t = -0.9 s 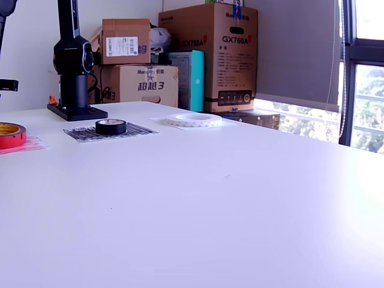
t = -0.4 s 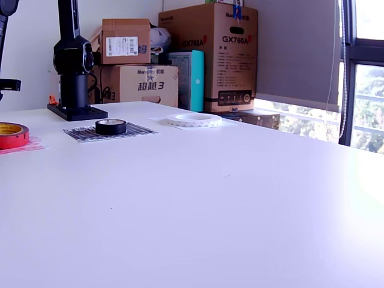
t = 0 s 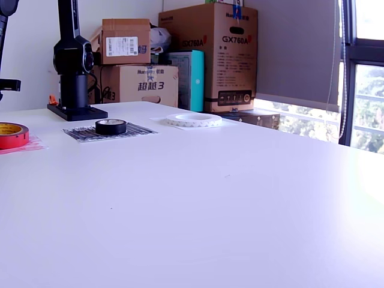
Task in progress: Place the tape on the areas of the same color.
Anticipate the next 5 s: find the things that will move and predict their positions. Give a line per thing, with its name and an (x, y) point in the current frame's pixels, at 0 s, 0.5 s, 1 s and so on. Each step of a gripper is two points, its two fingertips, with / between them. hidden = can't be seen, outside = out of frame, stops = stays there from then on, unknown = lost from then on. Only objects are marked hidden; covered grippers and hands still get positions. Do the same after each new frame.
black robot gripper: outside outside outside outside (0, 100)/(6, 101) (58, 31)/(76, 35) outside outside outside outside outside

